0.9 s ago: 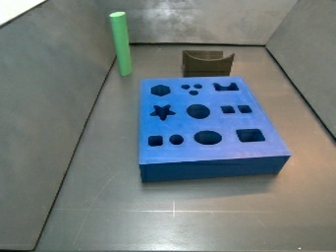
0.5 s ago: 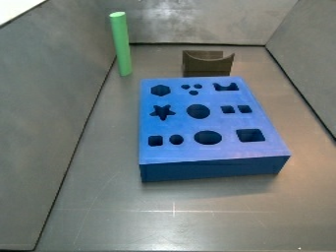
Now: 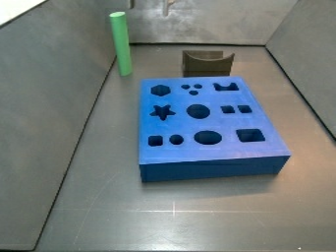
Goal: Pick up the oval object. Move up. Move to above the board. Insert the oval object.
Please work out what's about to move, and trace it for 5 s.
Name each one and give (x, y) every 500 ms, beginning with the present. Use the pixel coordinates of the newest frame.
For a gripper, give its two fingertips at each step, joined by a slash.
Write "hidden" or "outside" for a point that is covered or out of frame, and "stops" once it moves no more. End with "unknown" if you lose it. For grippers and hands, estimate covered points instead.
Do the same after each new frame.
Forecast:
green oval peg: (121, 44) (121, 44) (121, 44) (121, 44) (120, 43) (119, 43) (119, 36) (118, 23) (109, 13) (106, 5) (118, 9)
gripper: (166, 15)/(135, 9) (145, 26)/(116, 19) (135, 34)/(107, 26) (130, 33)/(114, 28) (127, 31)/(115, 28) (126, 30)/(113, 27) (125, 25)/(113, 22) (122, 1)/outside outside outside outside

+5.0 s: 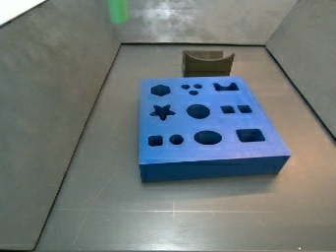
green oval peg: (118, 9) (146, 14) (161, 20) (181, 30) (198, 38) (203, 41) (208, 45) (225, 51) (231, 67) (220, 79) (215, 90)
gripper: outside outside outside outside outside outside (216, 9)/(196, 4) (237, 24)/(221, 18) (237, 40)/(226, 33) (221, 63)/(212, 53) (217, 72)/(209, 62)

